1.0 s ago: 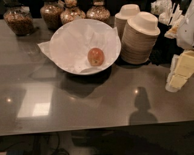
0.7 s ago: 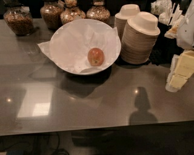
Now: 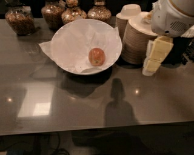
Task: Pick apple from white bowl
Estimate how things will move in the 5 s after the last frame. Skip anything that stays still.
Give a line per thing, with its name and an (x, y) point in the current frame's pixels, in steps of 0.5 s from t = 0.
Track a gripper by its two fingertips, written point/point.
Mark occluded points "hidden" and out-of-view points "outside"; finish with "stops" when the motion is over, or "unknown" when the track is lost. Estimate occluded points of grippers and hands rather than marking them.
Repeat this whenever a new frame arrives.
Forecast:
robot gripper with yellow fingers: (147, 74)/(143, 20) (137, 67)/(129, 12) (128, 62)/(120, 10) (120, 58)/(114, 10) (111, 54)/(107, 10) (107, 55)/(104, 18) (104, 55)/(102, 27) (104, 58)/(101, 31) (104, 61)/(101, 35) (100, 63)/(95, 38) (98, 65)/(93, 40)

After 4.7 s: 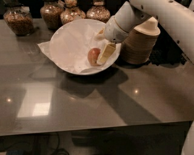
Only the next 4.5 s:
red apple: (96, 57) (96, 57) (96, 57) (96, 57) (96, 57) (96, 57) (96, 57) (95, 54) (92, 44) (89, 36)
robot gripper with yellow fingers: (99, 63)/(94, 38) (98, 65)/(92, 41) (97, 66)/(91, 43) (96, 67)/(90, 44) (95, 68)/(89, 45) (93, 66)/(89, 49) (93, 65)/(89, 50) (92, 63)/(88, 47) (90, 54)/(85, 36) (88, 47)/(82, 28)

